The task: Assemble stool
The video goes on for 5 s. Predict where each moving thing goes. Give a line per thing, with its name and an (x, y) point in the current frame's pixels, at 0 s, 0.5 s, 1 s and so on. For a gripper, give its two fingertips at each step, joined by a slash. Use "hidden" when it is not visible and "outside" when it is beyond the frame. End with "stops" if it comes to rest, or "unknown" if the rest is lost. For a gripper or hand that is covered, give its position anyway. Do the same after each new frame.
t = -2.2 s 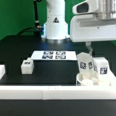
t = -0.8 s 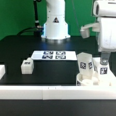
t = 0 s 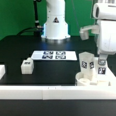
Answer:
white stool leg: (87, 65) (87, 65) (88, 65) (88, 65) (89, 64) stops
white stool leg: (101, 70) (102, 70) (104, 70) (105, 70) (106, 70) (106, 70) (105, 70) stops
gripper: (102, 64)/(100, 61) (99, 63)/(104, 61) (99, 62)/(110, 62) (101, 61)/(113, 62) (105, 61)/(113, 63) (110, 61)/(112, 64) (108, 56)/(110, 60) (84, 42)/(88, 43) (84, 45)/(90, 47) (50, 48)/(59, 49) (49, 48)/(58, 49)

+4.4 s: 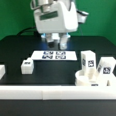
gripper: (56, 47)/(65, 49) (49, 48)/(59, 49) (30, 49)/(44, 50) (24, 52)/(43, 52) (16, 56)/(37, 56) (16, 59)/(37, 58) (15, 61)/(35, 60) (15, 64)/(34, 63) (17, 64)/(36, 64) (19, 65)/(37, 65) (19, 68)/(35, 67)

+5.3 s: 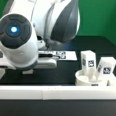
white stool leg: (28, 66) (37, 52) (46, 48) (54, 46) (58, 47) (59, 50) (69, 52) (78, 55) (84, 61) (86, 62) (85, 65)
gripper: (22, 68)/(32, 68) (29, 58)/(38, 58) (35, 50)/(45, 51) (40, 51)/(51, 51) (54, 45)/(65, 45) (54, 46)/(65, 46) (65, 48)/(76, 48) (70, 49)/(81, 49) (79, 56)/(90, 57) (81, 58)/(92, 58) (80, 61)/(91, 62)

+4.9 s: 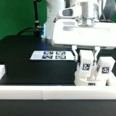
white stool leg: (85, 65) (85, 65) (83, 65) (83, 65) (83, 65) (83, 65) (83, 65) (83, 65) (83, 65) (81, 65) (86, 66)
gripper: (80, 60)/(91, 61) (80, 61)/(91, 62) (75, 56)/(96, 57) (75, 51)/(97, 51) (71, 52)/(93, 52) (71, 52)/(94, 51) (70, 52)/(93, 52) (75, 54)/(93, 57) (77, 57)/(94, 60) (75, 58)/(85, 59) (79, 58)/(87, 60)

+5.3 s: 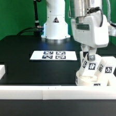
white stool leg: (88, 64) (86, 64) (84, 64) stops
white stool leg: (90, 66) (90, 67) (90, 68) (90, 69) stops
gripper: (87, 58)/(91, 60) (95, 58)/(92, 60) (93, 58)/(86, 60) (93, 47)/(90, 48) (88, 48)/(95, 48) (83, 50)/(103, 49) (79, 51)/(103, 49) (78, 52)/(97, 51) (77, 58)/(95, 55) (77, 61)/(95, 58) (82, 61)/(92, 59)

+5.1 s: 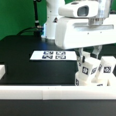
white stool leg: (84, 64) (83, 64) (82, 65) (80, 67) stops
white stool leg: (106, 69) (105, 69) (105, 67) (105, 66) (103, 65) (102, 65) stops
white stool leg: (89, 70) (89, 70) (90, 71) (93, 71) (94, 72) (93, 72) stops
gripper: (83, 61)/(92, 60) (82, 62)/(91, 60) (84, 61)/(96, 61) (90, 60)/(100, 62) (98, 61)/(102, 64) (97, 60)/(101, 65) (94, 52)/(106, 57) (88, 54)/(111, 56) (85, 56)/(109, 56) (88, 59)/(105, 57) (89, 63)/(97, 59)

